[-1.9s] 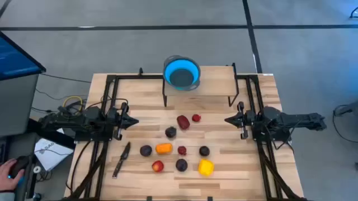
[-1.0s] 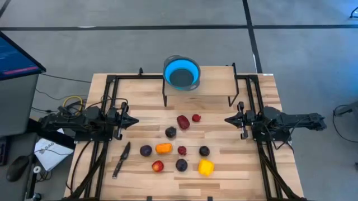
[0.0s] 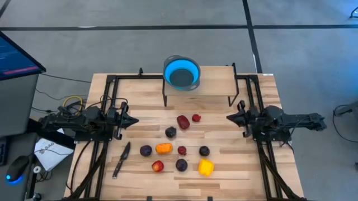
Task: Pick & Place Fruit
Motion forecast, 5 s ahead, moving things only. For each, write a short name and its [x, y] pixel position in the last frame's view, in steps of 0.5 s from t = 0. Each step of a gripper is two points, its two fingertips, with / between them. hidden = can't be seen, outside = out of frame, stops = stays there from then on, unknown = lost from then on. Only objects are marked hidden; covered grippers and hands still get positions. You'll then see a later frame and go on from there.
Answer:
small dark plum: [204, 151] [204, 151] [204, 151] [204, 151] [204, 151] [204, 151] [201, 140] [195, 122] [183, 86] [180, 73] [182, 74]
robot's right gripper: [227, 117]/[227, 117] [222, 115]/[222, 115] [206, 137]/[206, 134] [214, 158]/[216, 147] [206, 157]/[208, 145] [200, 156]/[203, 144] [199, 152]/[201, 144] [193, 132]/[195, 125] [176, 79]/[181, 72] [177, 73]/[182, 68] [177, 72]/[182, 66]

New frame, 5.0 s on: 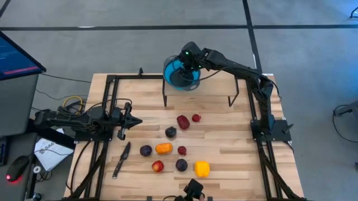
yellow bell pepper: [202, 169] [202, 169] [202, 169] [202, 169] [202, 169] [202, 166] [203, 161] [204, 157] [204, 148] [193, 104] [181, 69]
robot's right gripper: [177, 72]/[182, 66] [176, 66]/[182, 59] [182, 90]/[186, 80] [199, 149]/[200, 138] [205, 169]/[210, 159] [200, 172]/[213, 165] [197, 164]/[210, 159] [198, 157]/[210, 152] [200, 157]/[210, 152] [182, 104]/[191, 96] [172, 63]/[182, 57]

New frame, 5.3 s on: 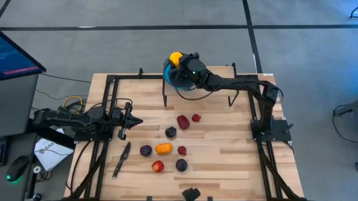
yellow bell pepper: [177, 60] [178, 63] [180, 67] [181, 71] stops
small red fruit: [196, 118] [196, 118] [196, 118] [196, 118] [196, 118] [196, 118] [196, 118] [196, 118] [194, 112] [190, 101] hidden
robot's left gripper: [143, 121]/[143, 121] [143, 121]/[143, 121] [143, 121]/[143, 121] [143, 121]/[143, 121] [142, 120]/[142, 120] [151, 120]/[151, 120] [155, 121]/[155, 121] stops
robot's right gripper: [169, 59]/[179, 53] [171, 61]/[181, 55] [170, 63]/[181, 55] [174, 59]/[185, 52] [185, 98]/[192, 88] [203, 137]/[207, 128] [200, 124]/[204, 115] [193, 125]/[194, 116] [193, 130]/[194, 125] [187, 108]/[189, 101] [186, 75]/[188, 67]

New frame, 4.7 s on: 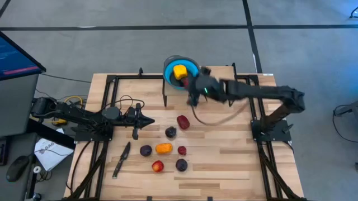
small red fruit: [186, 83] hidden hidden hidden [188, 75] stops
robot's left gripper: [155, 121]/[155, 121] [155, 121]/[155, 121] [155, 121]/[155, 121] [155, 121]/[155, 121] [155, 121]/[155, 121] [155, 121]/[155, 121] [159, 122]/[159, 124] [148, 145]/[143, 154] [145, 145]/[140, 156] [151, 146]/[147, 157] [153, 146]/[149, 157]
robot's right gripper: [185, 87]/[188, 79] [186, 73]/[188, 65] [186, 72]/[189, 64] [186, 71]/[190, 61] [185, 81]/[189, 70] [193, 125]/[196, 114] [201, 133]/[207, 126] [197, 130]/[203, 122] stops

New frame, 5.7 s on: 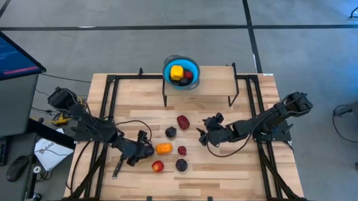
large purple plum: [148, 151] [148, 150] [151, 138] [159, 114] [171, 96] [183, 78] [190, 67] stops
robot's left gripper: [152, 146]/[147, 157] [152, 146]/[148, 156] [153, 142]/[151, 153] [163, 95]/[166, 106] [185, 63]/[189, 72] [185, 62]/[190, 70] [185, 62]/[190, 70] [178, 65]/[182, 76] [159, 100]/[159, 113] [158, 130]/[155, 141] [163, 140]/[159, 151]

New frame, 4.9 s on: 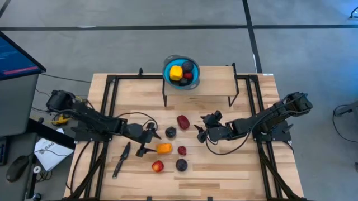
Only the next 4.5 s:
orange bell pepper: [164, 148] [164, 148] [164, 147] [164, 147] [164, 140] [171, 94] [182, 77] [186, 75] [190, 77] [190, 77]
robot's left gripper: [161, 139]/[157, 151] [165, 142]/[161, 154] [164, 144]/[162, 152] [164, 144]/[162, 152] [163, 138]/[161, 147] [168, 89]/[170, 98] [182, 72]/[184, 81] [183, 71]/[185, 81] [182, 70]/[185, 81] [170, 91]/[169, 101]

